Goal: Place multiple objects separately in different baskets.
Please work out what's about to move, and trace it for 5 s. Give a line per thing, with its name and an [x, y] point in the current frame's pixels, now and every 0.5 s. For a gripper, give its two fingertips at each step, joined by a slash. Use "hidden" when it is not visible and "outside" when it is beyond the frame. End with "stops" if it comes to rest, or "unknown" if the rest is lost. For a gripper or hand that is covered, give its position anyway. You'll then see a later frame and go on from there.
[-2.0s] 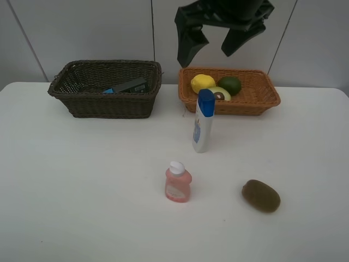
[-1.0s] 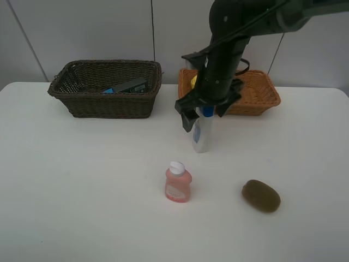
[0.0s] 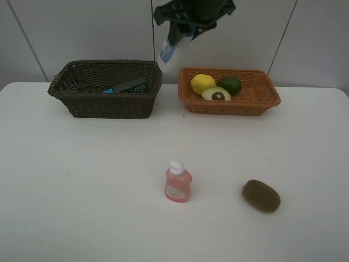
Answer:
white bottle with blue cap: [173, 47] [133, 56] [112, 77] [107, 85] stops
pink bottle with white cap: [178, 183] [178, 183] [178, 183] [178, 183] [178, 183] [178, 183] [178, 183] [178, 183] [178, 183] [180, 182] [155, 113]
black robot gripper: [172, 44]/[192, 40] [123, 46]/[138, 54] [100, 65]/[121, 72] [99, 59]/[135, 55] [149, 75]/[188, 63] [199, 159]/[221, 141] [189, 188]/[208, 174] [176, 193]/[191, 181] [173, 201]/[187, 190] [168, 190]/[182, 190] [148, 117]/[166, 110]

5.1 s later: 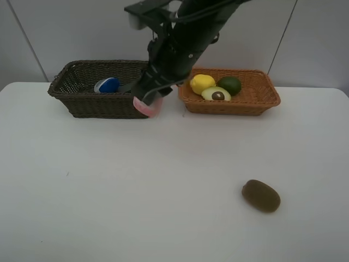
pink bottle with white cap: [151, 100] [137, 60] [136, 74] [130, 78] [130, 76] stops
black robot gripper: [145, 104]/[164, 95] [122, 58]/[140, 61] [125, 70]/[142, 72] [139, 71]/[160, 68] [182, 73]/[210, 67] [225, 77]/[259, 68] [238, 127]/[272, 116] [251, 176]/[285, 164] [255, 199]/[288, 186] [249, 206]/[283, 192] [252, 207]/[283, 194]

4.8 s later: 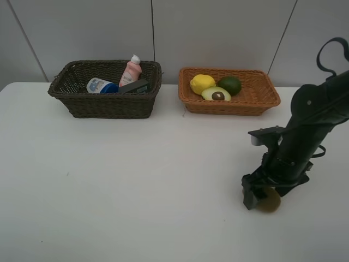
brown kiwi: [262, 196] [271, 193] [259, 82] [244, 73] [254, 90] [249, 89] stops
black robot gripper: [250, 209]/[282, 195] [257, 204]/[285, 190] [245, 89]/[274, 78] [230, 72]/[257, 72] [233, 74]/[261, 69] [236, 63]/[271, 58] [316, 70]/[348, 63] outside outside outside outside

